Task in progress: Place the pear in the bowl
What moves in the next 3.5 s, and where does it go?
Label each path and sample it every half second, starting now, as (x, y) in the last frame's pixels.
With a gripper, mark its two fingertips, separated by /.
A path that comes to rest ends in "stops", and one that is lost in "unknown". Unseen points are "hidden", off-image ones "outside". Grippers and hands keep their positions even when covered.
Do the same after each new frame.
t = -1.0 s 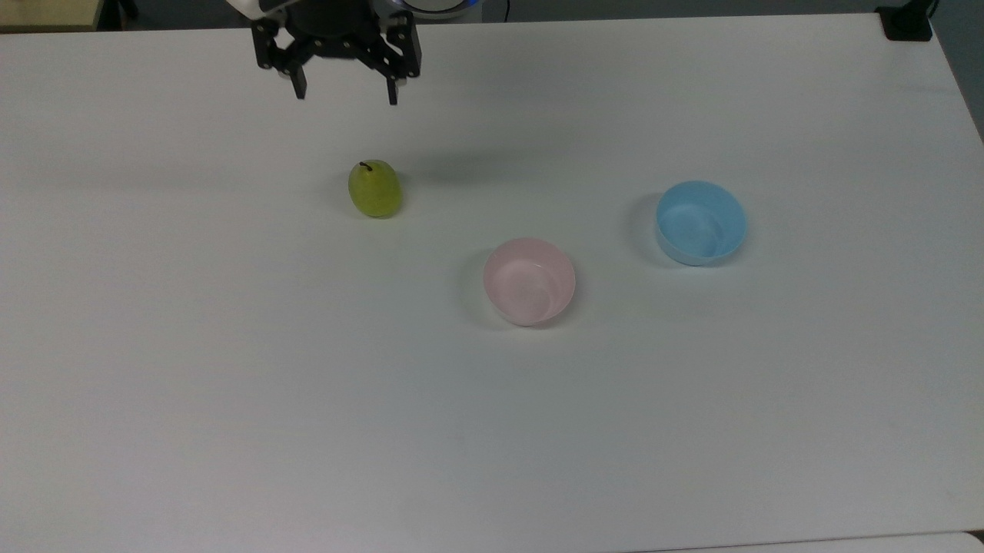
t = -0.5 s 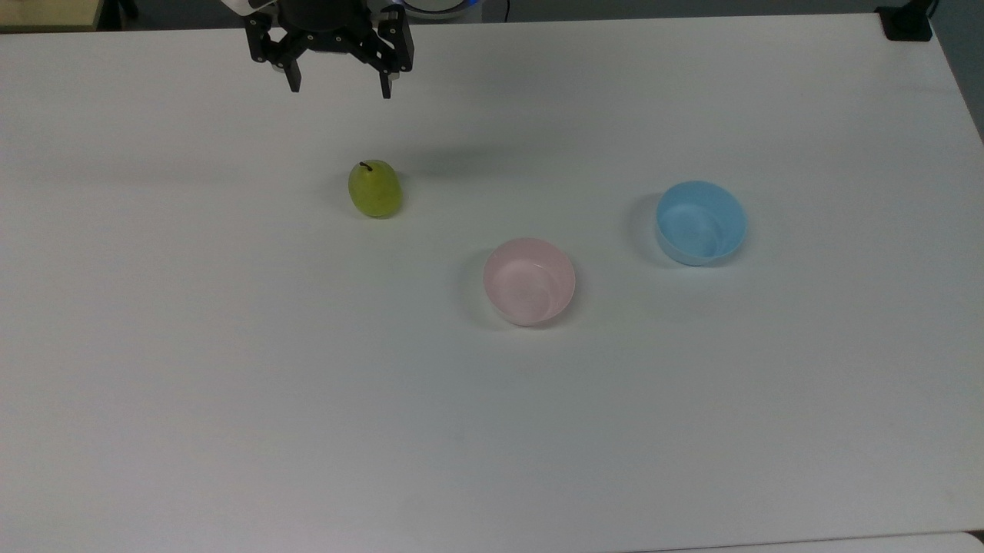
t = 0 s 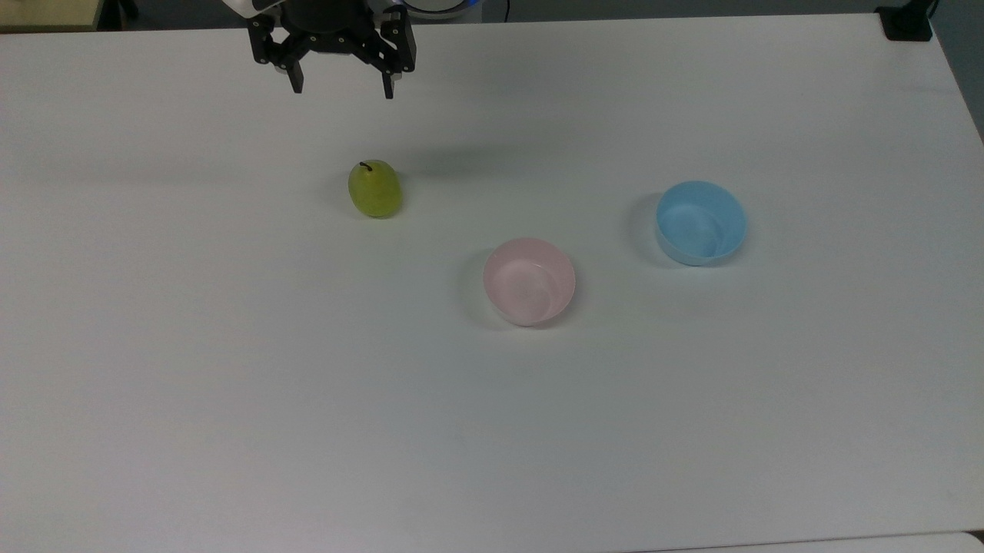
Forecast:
green pear: (375, 189) (375, 189) (375, 189) (375, 189) (388, 195) (446, 208) (506, 252) (530, 280)
black robot gripper: (298, 92)/(389, 98) (333, 140)/(415, 142) (332, 173)/(405, 171) (345, 188)/(410, 188) (364, 194)/(413, 195) (418, 208)/(475, 209) (480, 251)/(534, 255) (492, 269)/(561, 275)

